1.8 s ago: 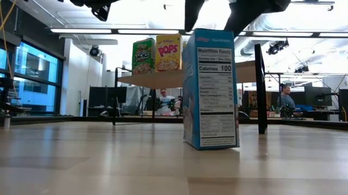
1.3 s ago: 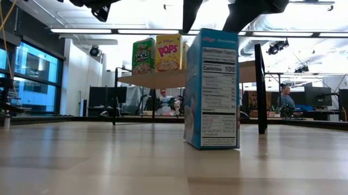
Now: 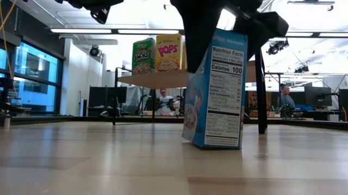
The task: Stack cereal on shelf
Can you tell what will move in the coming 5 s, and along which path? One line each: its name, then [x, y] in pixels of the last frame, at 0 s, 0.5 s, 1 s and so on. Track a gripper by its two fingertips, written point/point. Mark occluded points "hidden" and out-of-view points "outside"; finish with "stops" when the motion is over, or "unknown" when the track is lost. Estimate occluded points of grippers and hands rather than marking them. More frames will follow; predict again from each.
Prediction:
blue Rice Krispies box: [214, 89] [214, 89] [218, 51] [202, 12] [200, 19] [203, 36] [206, 54] stops
robot's left gripper: outside outside outside outside outside outside outside [129, 0]/[129, 0] [130, 4]/[130, 4] [123, 4]/[123, 4] outside
robot's right gripper: [193, 73]/[224, 81] [189, 77]/[217, 84] [203, 58]/[214, 64] outside [205, 38]/[210, 40] [203, 49]/[207, 50] [200, 53]/[204, 54] [198, 51]/[205, 54] [209, 33]/[216, 38] [238, 7]/[244, 13] [256, 22]/[260, 30]

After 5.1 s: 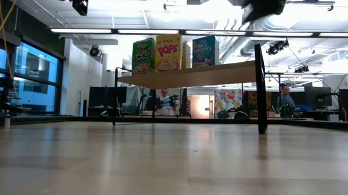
robot's left gripper: outside outside outside outside [20, 24]/outside outside outside outside outside outside [98, 94]/[98, 94]
robot's right gripper: [240, 11]/[243, 25] outside outside outside outside outside outside outside outside outside outside

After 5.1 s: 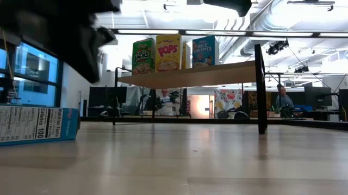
blue Rice Krispies box: [28, 124] [28, 124] [28, 124] [31, 124] [33, 116] [34, 103] [63, 114] [93, 123] [99, 123] [102, 123] [105, 123]
robot's left gripper: [99, 86]/[99, 86] outside outside outside outside outside outside outside [34, 105]/[34, 105] [59, 86]/[59, 86] [73, 101]/[73, 101]
robot's right gripper: outside outside/[180, 14] [100, 79]/[101, 79] [96, 123]/[96, 123] [75, 118]/[75, 118] [51, 90]/[51, 90] outside [109, 106]/[109, 106] [125, 110]/[125, 110] [129, 81]/[129, 81] [165, 123]/[165, 123]

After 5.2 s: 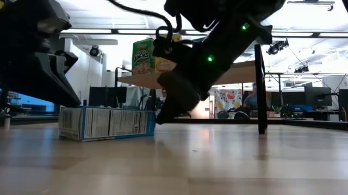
blue Rice Krispies box: [107, 123] [80, 109] [70, 88] [74, 89] [79, 90] [84, 90] [84, 90] [84, 90] [84, 90] [83, 90] [91, 81]
robot's left gripper: [77, 107]/[77, 107] [54, 118]/[54, 118] [41, 122]/[41, 122] [66, 138]/[66, 138] [51, 119]/[51, 119] [58, 68]/[58, 68] [67, 8]/[67, 8] outside stops
robot's right gripper: [157, 121]/[157, 121] [124, 90]/[124, 90] [89, 43]/[89, 43] [83, 33]/[83, 33] outside outside outside/[130, 6] [87, 11]/[127, 44] [74, 30]/[114, 63] [69, 52]/[111, 82] [76, 63]/[114, 88]

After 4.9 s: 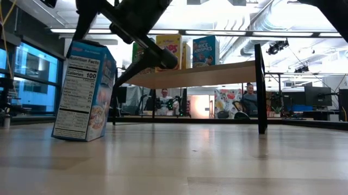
blue Rice Krispies box: [85, 90] [118, 41] [170, 5] [201, 28] [202, 44] [198, 51] stops
robot's left gripper: outside outside outside outside outside outside outside outside outside [92, 36]/[92, 36] [85, 29]/[85, 29]
robot's right gripper: [71, 59]/[112, 87] [97, 68]/[108, 75] outside [205, 18]/[208, 20] [198, 36]/[201, 37] [196, 37]/[203, 40] [202, 28]/[209, 32] [226, 8]/[229, 14] [260, 31]/[260, 31] [253, 51]/[253, 51] outside

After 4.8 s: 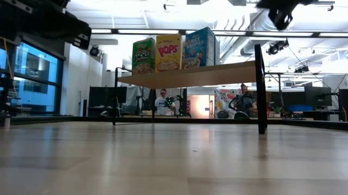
robot's left gripper: [87, 26]/[87, 26] [80, 30]/[80, 30] [79, 59]/[79, 59] [79, 56]/[79, 56] [80, 56]/[80, 56] [79, 57]/[79, 57] [79, 65]/[79, 65] [79, 65]/[79, 65] [76, 29]/[76, 29] [77, 21]/[77, 21] [77, 22]/[77, 22]
robot's right gripper: [256, 9]/[256, 9] outside outside outside [266, 22]/[266, 22] [282, 39]/[282, 39] [281, 48]/[281, 48] stops

